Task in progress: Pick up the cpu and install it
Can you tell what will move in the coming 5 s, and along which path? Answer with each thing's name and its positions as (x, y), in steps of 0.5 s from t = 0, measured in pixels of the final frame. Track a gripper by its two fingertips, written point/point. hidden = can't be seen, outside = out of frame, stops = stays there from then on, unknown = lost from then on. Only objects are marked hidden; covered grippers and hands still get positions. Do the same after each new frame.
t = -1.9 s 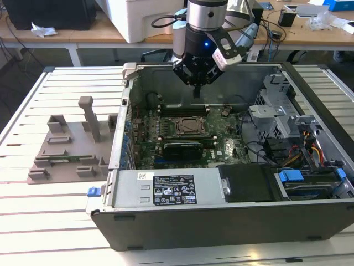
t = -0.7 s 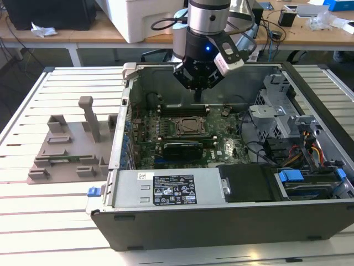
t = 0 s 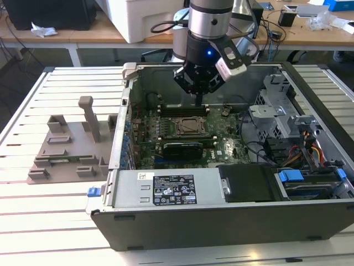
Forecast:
black robot gripper: (199, 106)/(199, 104) (199, 108)/(199, 106) (198, 106)/(198, 103) (198, 105)/(198, 103) (198, 106)/(198, 104) (198, 108)/(198, 106) (198, 111)/(198, 109) (198, 112)/(198, 110) (198, 113)/(198, 111) (198, 115)/(198, 112) (197, 117)/(197, 115)

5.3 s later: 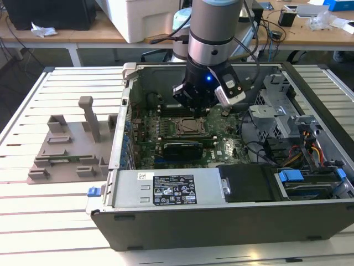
black robot gripper: (197, 118)/(197, 116) (197, 121)/(197, 119) (195, 124)/(195, 122) (192, 128)/(192, 126) (189, 132)/(189, 130) (185, 136)/(185, 134) (181, 139)/(181, 136) (175, 139)/(175, 137) (173, 139)/(173, 136) stops

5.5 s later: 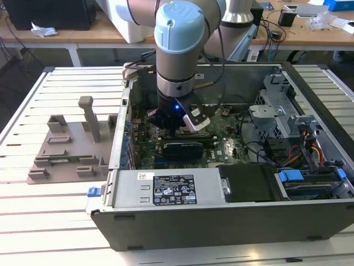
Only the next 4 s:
black robot gripper: (172, 136)/(172, 134) (177, 135)/(177, 132) (182, 133)/(182, 131) (187, 131)/(187, 129) (192, 130)/(192, 127) (193, 122)/(193, 120) (194, 115)/(194, 112) (195, 108)/(195, 106) (195, 106)/(195, 103)

